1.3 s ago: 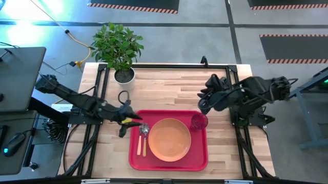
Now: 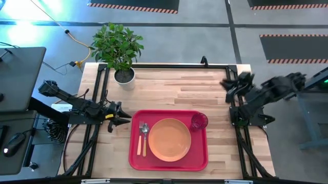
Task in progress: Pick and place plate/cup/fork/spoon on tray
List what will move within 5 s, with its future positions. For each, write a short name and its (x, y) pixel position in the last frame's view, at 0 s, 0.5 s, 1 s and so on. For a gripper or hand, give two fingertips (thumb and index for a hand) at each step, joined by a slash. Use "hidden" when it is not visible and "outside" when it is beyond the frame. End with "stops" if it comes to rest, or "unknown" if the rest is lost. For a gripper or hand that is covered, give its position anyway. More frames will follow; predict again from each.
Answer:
human hand: outside outside outside outside outside outside outside outside (2, 150)/(9, 146) (9, 142)/(17, 142) (9, 142)/(17, 143)
robot's left gripper: (131, 118)/(130, 122) (131, 118)/(130, 121) (131, 115)/(130, 119) (132, 110)/(131, 114) (130, 103)/(131, 107) stops
robot's right gripper: (221, 80)/(224, 78) (206, 107)/(206, 104) (202, 110)/(202, 107) (201, 106)/(201, 103) (201, 100)/(202, 98) stops

